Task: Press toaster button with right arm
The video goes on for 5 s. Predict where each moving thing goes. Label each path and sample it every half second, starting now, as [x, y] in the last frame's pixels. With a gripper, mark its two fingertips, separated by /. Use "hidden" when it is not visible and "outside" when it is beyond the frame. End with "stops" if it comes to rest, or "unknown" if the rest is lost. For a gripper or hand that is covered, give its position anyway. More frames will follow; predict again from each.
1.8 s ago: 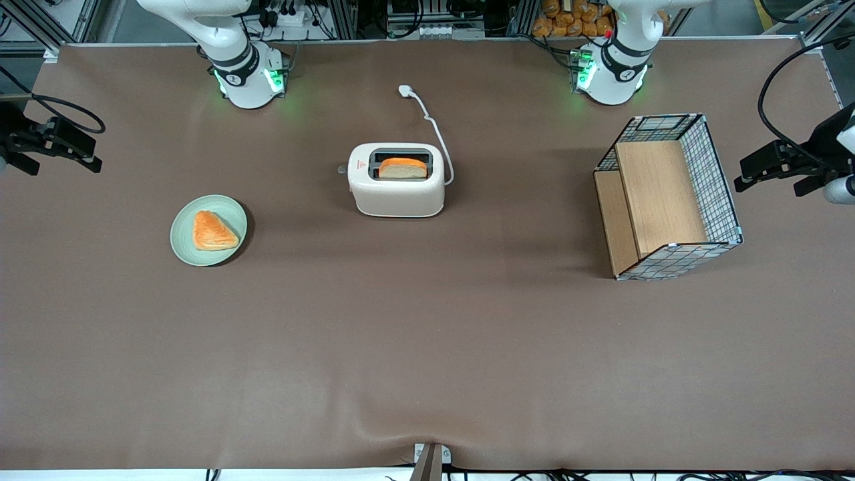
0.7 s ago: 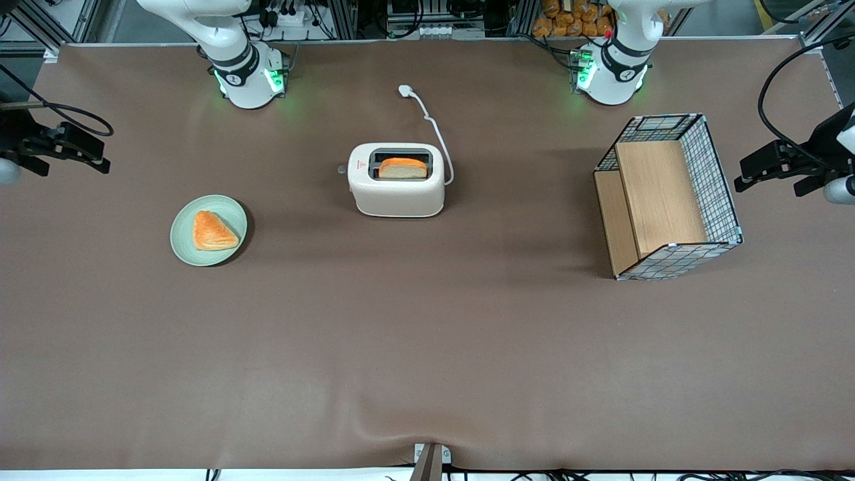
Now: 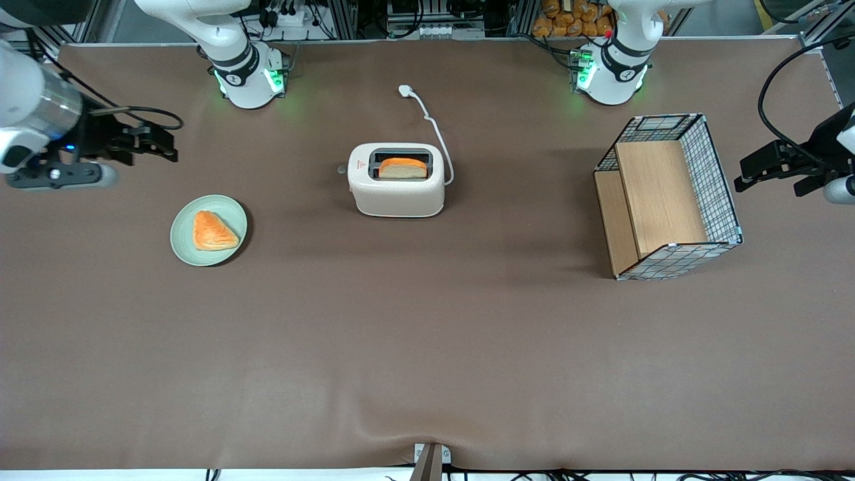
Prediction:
gripper: [136, 160]/[177, 157] [201, 153]/[206, 153] [231, 146]/[232, 146] [275, 152]/[276, 152] [308, 161]/[309, 161] [321, 164]/[321, 164] [331, 166]/[331, 166] [336, 168]/[337, 168] [338, 169]/[338, 169] [343, 170]/[343, 170] [344, 174]/[344, 174]

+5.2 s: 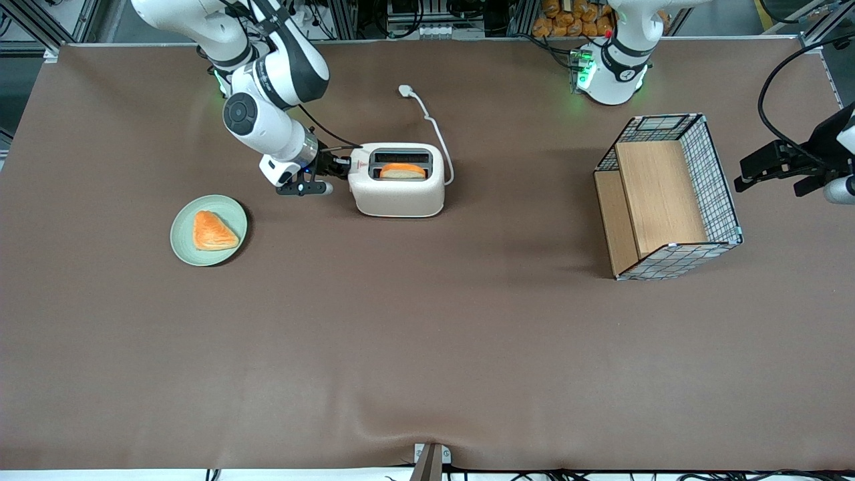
gripper: [344, 176]/[345, 176] [345, 178]/[345, 178] [344, 181]/[344, 181] [344, 181]/[345, 181] [344, 181]/[345, 181] [346, 176]/[346, 176] [321, 171]/[331, 170] [231, 180]/[272, 178] [133, 185]/[186, 183] [50, 166]/[108, 163] [44, 133]/[102, 132]

